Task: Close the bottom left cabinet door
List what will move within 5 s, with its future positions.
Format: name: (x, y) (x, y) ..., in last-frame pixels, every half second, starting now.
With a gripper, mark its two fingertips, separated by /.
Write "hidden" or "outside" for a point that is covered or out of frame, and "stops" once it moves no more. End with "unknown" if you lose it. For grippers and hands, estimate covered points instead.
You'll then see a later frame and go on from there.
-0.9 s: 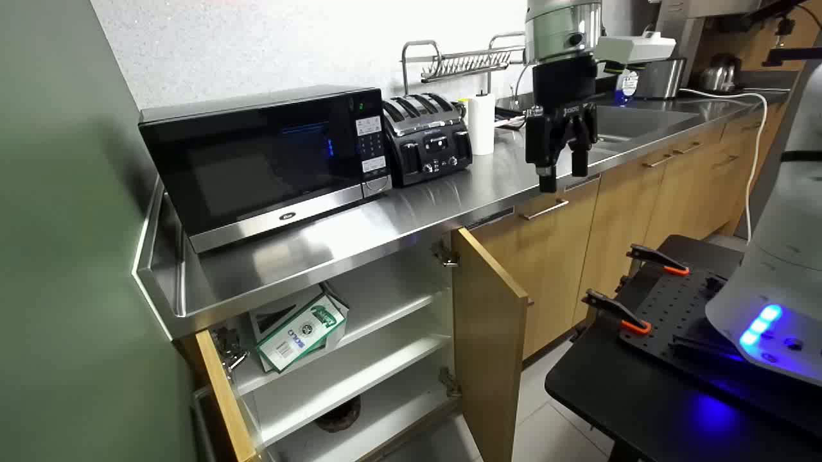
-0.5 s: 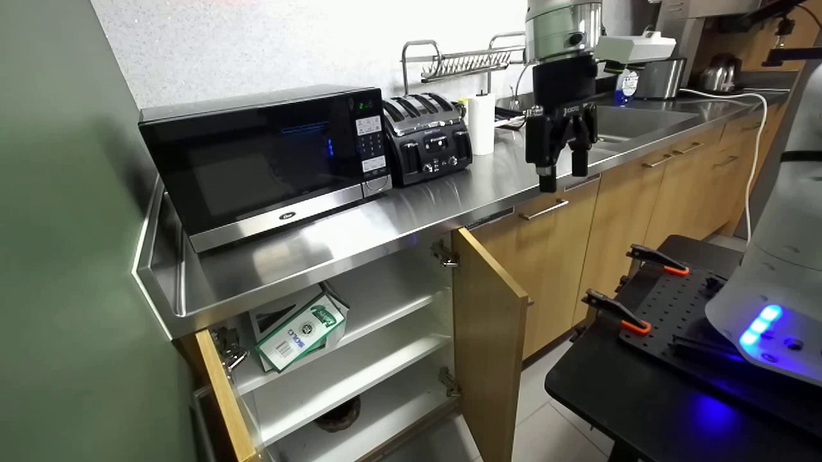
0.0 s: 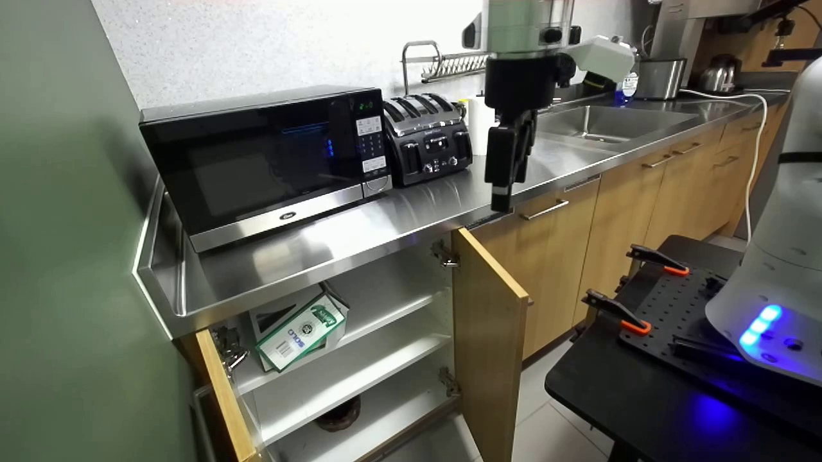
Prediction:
gripper: (515, 182)/(500, 208) (458, 190)/(449, 224) (430, 190)/(435, 221) (367, 231)/(385, 259) (351, 243)/(368, 272) (298, 277)/(314, 312) (265, 319)/(284, 353) (259, 320)/(277, 355) (259, 329)/(280, 365) (230, 378)/(254, 421) (216, 393)/(223, 410)

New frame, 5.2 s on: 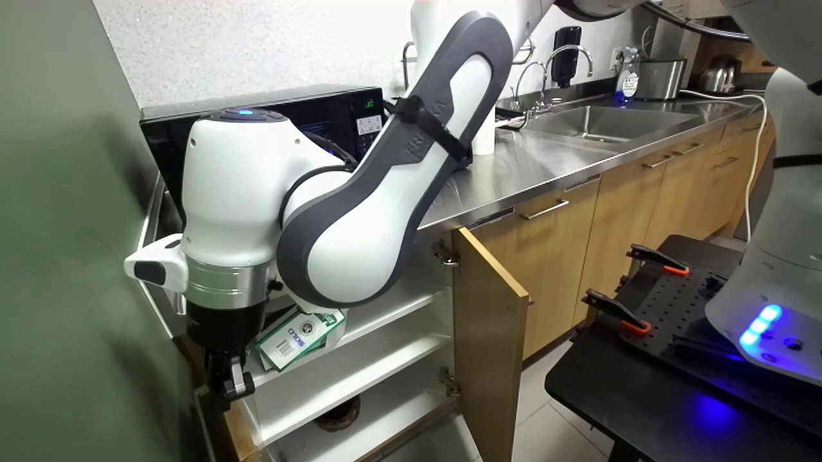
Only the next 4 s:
wooden cabinet door: (224, 408) (226, 412) (227, 415) (227, 415) (231, 414) (263, 407) (292, 389) (292, 382) (289, 379)
gripper: (217, 403)/(219, 407) (213, 417)/(213, 418) (195, 429)/(196, 429) (198, 442)/(198, 442) (227, 448)/(228, 449) (272, 394)/(272, 394) (317, 329)/(317, 329) (337, 299)/(337, 299) (328, 288)/(329, 288)

